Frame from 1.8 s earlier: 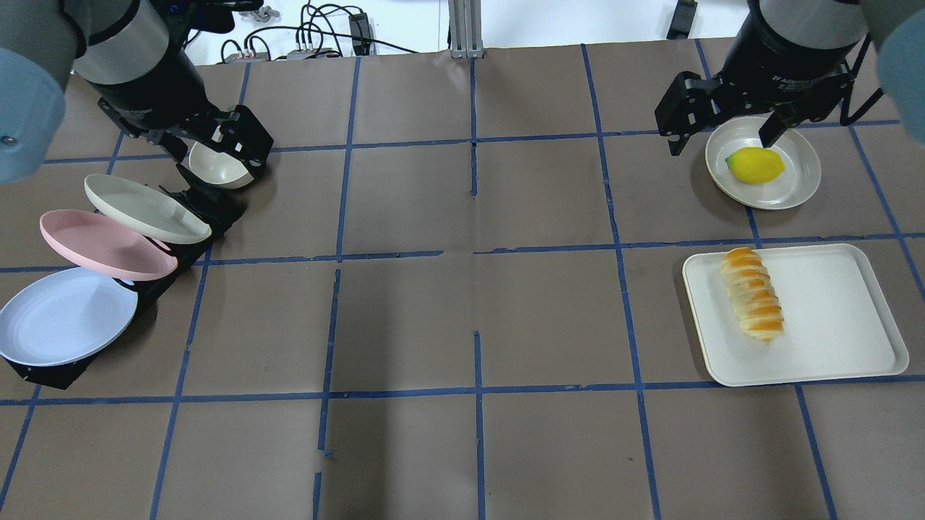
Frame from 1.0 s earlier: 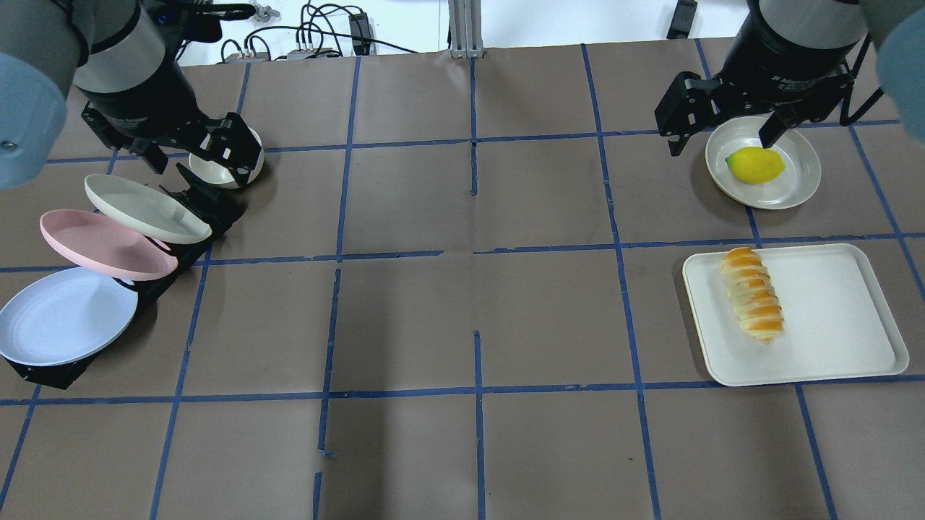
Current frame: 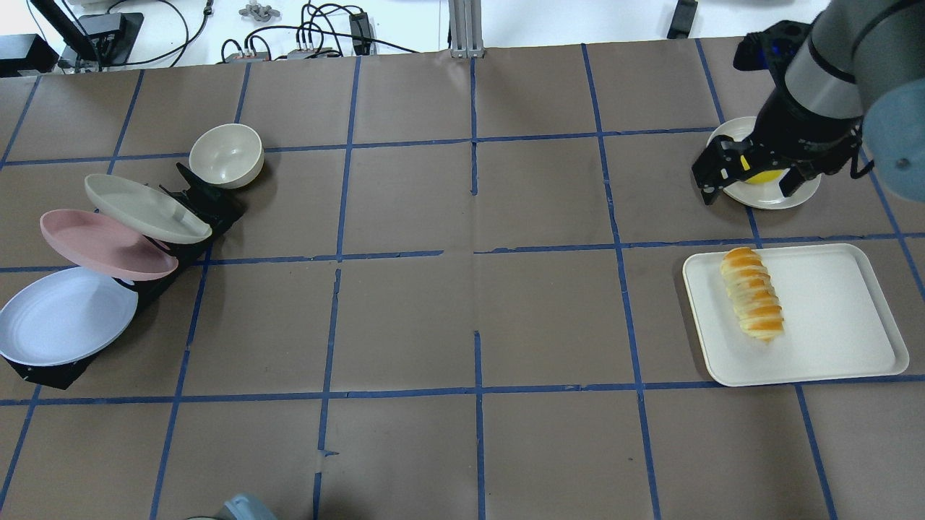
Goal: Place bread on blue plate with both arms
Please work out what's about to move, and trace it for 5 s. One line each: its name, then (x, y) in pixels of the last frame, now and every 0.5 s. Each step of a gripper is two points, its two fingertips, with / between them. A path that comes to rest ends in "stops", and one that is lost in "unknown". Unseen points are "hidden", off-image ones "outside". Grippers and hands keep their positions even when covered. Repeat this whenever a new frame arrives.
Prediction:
striped bread roll: (753, 293) (753, 293) (753, 293) (753, 293) (753, 293) (753, 293) (752, 293) (749, 273) (749, 244) (765, 205) (750, 190)
blue plate: (67, 315) (67, 315) (67, 315) (67, 315) (67, 315) (67, 315) (63, 315) (52, 312) (30, 314) (36, 328) (139, 321)
robot's left gripper: outside outside outside/(19, 285) (11, 274)/(36, 285) (34, 281)/(56, 290) (35, 292)/(55, 299) (46, 294)/(53, 296) (27, 280)/(29, 281) outside outside (92, 287)/(96, 287)
robot's right gripper: (707, 197)/(780, 191) (731, 241)/(797, 241) (717, 276)/(778, 276) (735, 283)/(792, 281) (728, 289)/(781, 285) (721, 292)/(769, 288) (732, 289)/(758, 287) (741, 276)/(753, 276) (733, 240)/(748, 239) (760, 197)/(780, 196) (722, 168)/(747, 167)

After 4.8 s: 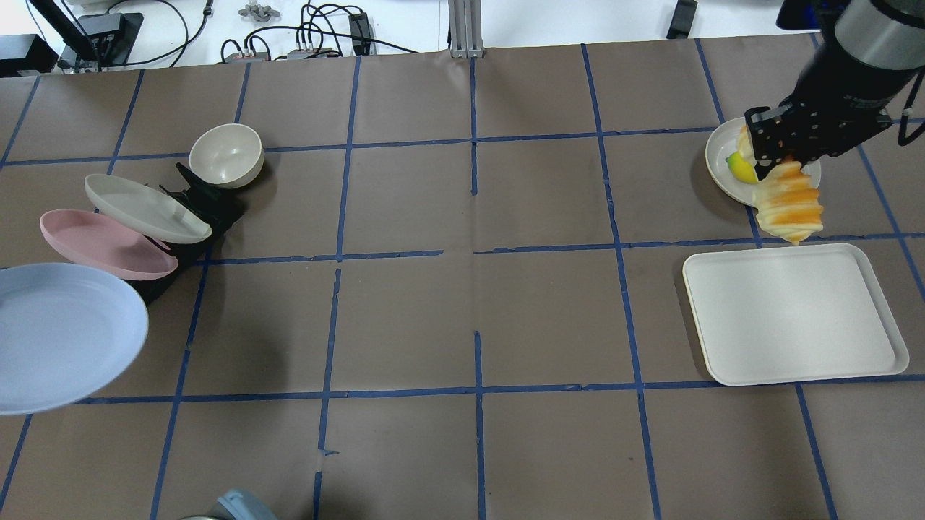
striped bread roll: (778, 183) (720, 197) (663, 211) (620, 225) (574, 238) (507, 253) (462, 271) (444, 282) (441, 291) stops
blue plate: (52, 338) (233, 303) (408, 269) (421, 278) (434, 286) stops
robot's left gripper: outside (204, 273)/(208, 273) (353, 257)/(357, 256) (385, 253)/(408, 246) (309, 241)/(359, 244) (194, 234)/(248, 242) (134, 166)/(202, 171) (146, 151)/(217, 153) stops
robot's right gripper: (759, 176)/(781, 175) (688, 175)/(711, 173) (650, 201)/(668, 198) (615, 222)/(629, 220) (565, 230)/(578, 227) (497, 244)/(510, 241) (450, 266)/(462, 262) (429, 280)/(441, 276) (428, 288)/(440, 283) (413, 293)/(450, 278) (406, 293)/(453, 274)

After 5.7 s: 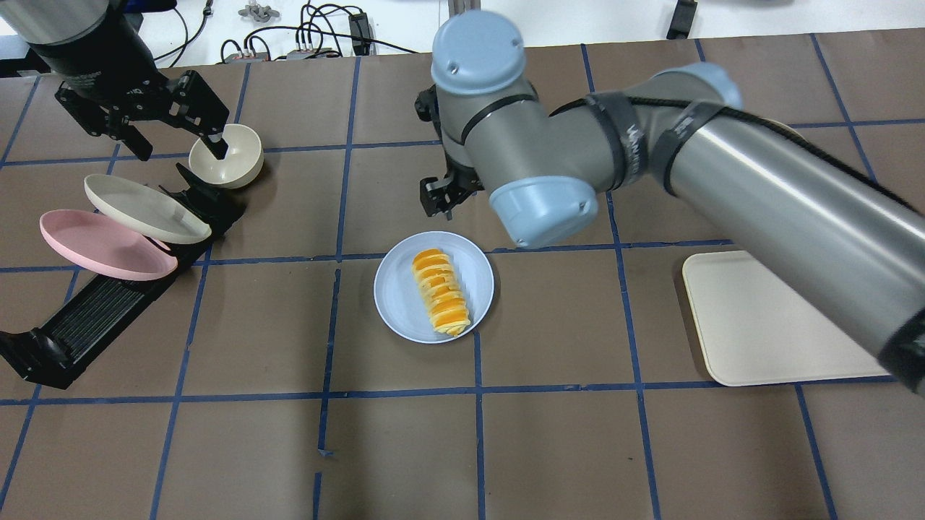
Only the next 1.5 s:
robot's left gripper: (152, 155)/(222, 154) (169, 158)/(241, 153) (187, 161)/(260, 155) (189, 162)/(262, 156)
robot's right gripper: (450, 213)/(506, 192) (558, 133)/(626, 111) (636, 107)/(713, 91) (641, 149)/(720, 140)

